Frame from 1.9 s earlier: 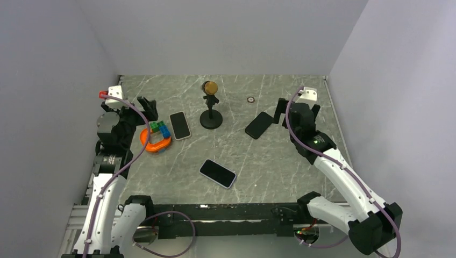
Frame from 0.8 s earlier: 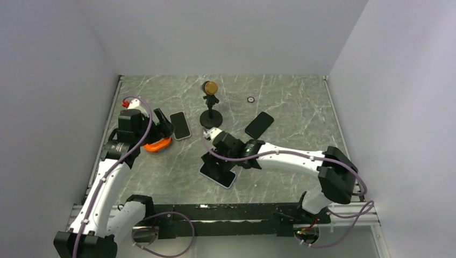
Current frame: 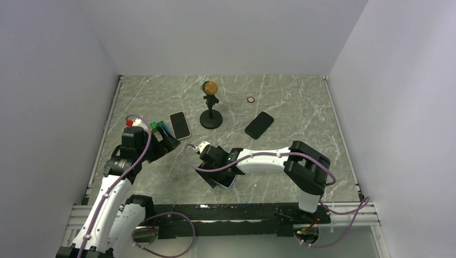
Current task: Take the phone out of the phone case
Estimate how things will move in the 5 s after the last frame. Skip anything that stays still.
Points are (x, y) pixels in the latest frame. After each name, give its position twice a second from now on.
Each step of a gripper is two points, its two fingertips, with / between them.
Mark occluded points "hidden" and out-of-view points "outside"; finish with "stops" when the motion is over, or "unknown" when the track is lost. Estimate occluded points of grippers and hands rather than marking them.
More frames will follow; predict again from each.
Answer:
dark smartphone: (218, 173) (217, 172) (220, 171) (220, 168) (224, 162) (226, 159) (220, 153) (215, 148) (214, 149) (213, 148) (210, 150)
lavender phone case: (218, 173) (217, 172) (220, 171) (220, 168) (224, 162) (226, 159) (220, 153) (215, 148) (214, 149) (213, 148) (210, 150)
robot's left gripper: (163, 151)/(179, 142) (181, 162)/(193, 151) (197, 164)/(206, 154) (211, 164)/(215, 161) (222, 153)/(223, 153) (225, 155)/(226, 156) (214, 143)/(215, 143) (211, 141)/(211, 140) stops
robot's right gripper: (211, 182)/(224, 167) (211, 176)/(222, 167) (214, 173)/(227, 166) (211, 170)/(224, 163) (219, 163)/(235, 154) (224, 169)/(233, 162) (231, 167)/(235, 164) (231, 165)/(231, 163) (228, 168)/(227, 166) (227, 165)/(226, 164) (223, 169)/(223, 168)

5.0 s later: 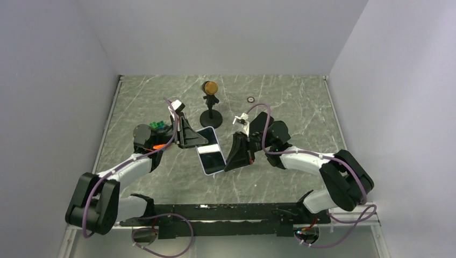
dark smartphone: (210, 150) (199, 147) (197, 147) (198, 147) (197, 147) (197, 147) (197, 147) (201, 146) (211, 141) (215, 138) (216, 138)
lavender phone case: (210, 150) (199, 147) (197, 147) (198, 147) (197, 147) (197, 147) (197, 147) (201, 146) (211, 141) (215, 138) (216, 138)
robot's left gripper: (209, 142)/(209, 141) (206, 134)/(205, 134) (203, 128)/(202, 127) (200, 131)/(200, 130) (199, 131)/(199, 130) (198, 131)/(198, 130) (198, 131)/(198, 130) (202, 134)/(202, 133) (198, 146)/(202, 147) (205, 157)/(208, 158) (203, 158)/(206, 160)
robot's right gripper: (223, 169)/(223, 168) (209, 169)/(209, 168) (215, 156)/(219, 153) (215, 159)/(217, 158) (210, 162)/(211, 162) (210, 163)/(212, 162) (207, 163)/(208, 163) (204, 161)/(204, 161) (217, 154)/(217, 154) (219, 150)/(219, 151) (219, 150)/(219, 150)

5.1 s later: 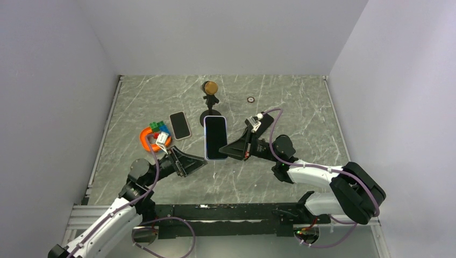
dark smartphone: (216, 138) (216, 137) (216, 135) (217, 138) (229, 140) (268, 119) (285, 93) (280, 85) (277, 91) stops
lavender phone case: (216, 138) (216, 137) (216, 135) (217, 138) (215, 146) (212, 158) (228, 175) (230, 176) stops
robot's left gripper: (203, 158)/(207, 160) (205, 158)/(209, 160) (207, 155)/(210, 156) (210, 151)/(214, 151) (207, 148)/(207, 148) (209, 166)/(210, 166) (225, 183)/(225, 182) (226, 185)/(229, 183) (218, 186)/(231, 180) (202, 165)/(218, 166) (197, 157)/(214, 159)
robot's right gripper: (219, 150)/(219, 150) (219, 149)/(219, 150) (218, 148)/(218, 149) (219, 150)/(219, 150) (223, 161)/(223, 161) (267, 131)/(268, 131) (286, 99)/(286, 99) (280, 93)/(280, 93) (279, 97)/(281, 98) (274, 105)/(291, 113) (251, 124)/(267, 132)

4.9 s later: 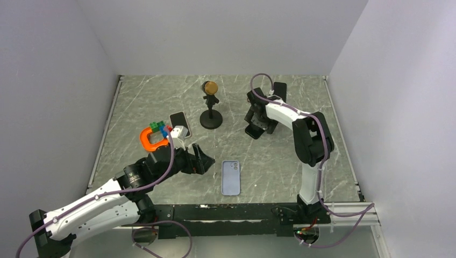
phone in black case: (259, 125) (260, 125) (260, 127) (255, 131) (241, 137) (228, 139) (221, 142) (219, 153) (221, 171) stops
robot's left gripper: (197, 157)/(214, 159) (195, 157)/(212, 159) (195, 156)/(212, 159) (198, 155)/(215, 158) (209, 147)/(228, 152) (213, 146)/(227, 150) (219, 144)/(221, 145) (214, 160)/(215, 161) (213, 174)/(214, 175) (214, 172)/(214, 173) (212, 168)/(213, 171)
robot's right gripper: (251, 123)/(267, 132) (251, 123)/(266, 133) (255, 125)/(264, 129) (249, 130)/(261, 138) (235, 129)/(241, 142) (223, 132)/(229, 144) (218, 131)/(225, 146) (232, 140)/(248, 136) (226, 162)/(229, 155) (224, 171)/(224, 165) (221, 168)/(220, 167)

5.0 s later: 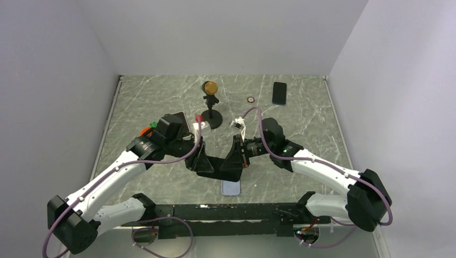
phone in black case: (219, 168) (222, 155) (222, 146) (219, 147) (215, 146) (207, 152) (206, 153) (205, 154) (205, 156) (202, 157) (200, 156)
robot's left gripper: (212, 166)/(214, 170) (192, 141)/(206, 143) (203, 144)/(212, 141) (211, 137)/(214, 136) (212, 135)/(213, 135) (209, 141)/(209, 142) stops
robot's right gripper: (220, 168)/(220, 167) (221, 154)/(221, 154) (222, 145)/(222, 145) (217, 145)/(218, 146) (211, 151)/(216, 150) (221, 173)/(224, 166) (218, 177)/(218, 173) (215, 176)/(214, 173) (214, 177)/(214, 176) (211, 179)/(211, 178) (209, 175)/(209, 174)

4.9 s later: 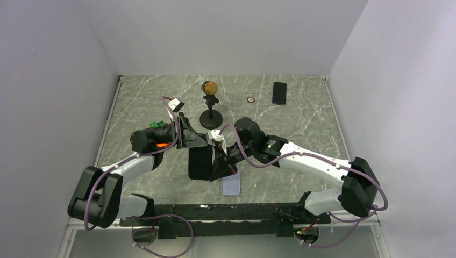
robot's left gripper: (209, 144)/(208, 144) (210, 138)/(209, 138) (212, 140)/(212, 140) (211, 134)/(211, 134) (209, 133)/(209, 133) (209, 133)/(209, 133) (208, 133)/(208, 133) stops
robot's right gripper: (209, 177)/(209, 176) (218, 154)/(218, 154) (223, 151)/(228, 149) (216, 163)/(216, 163) (217, 166)/(218, 165) (214, 167)/(216, 166) (213, 167)/(215, 166) (212, 167)/(214, 166) (212, 166)/(213, 165) (209, 165)/(211, 165) (204, 163)/(206, 162)

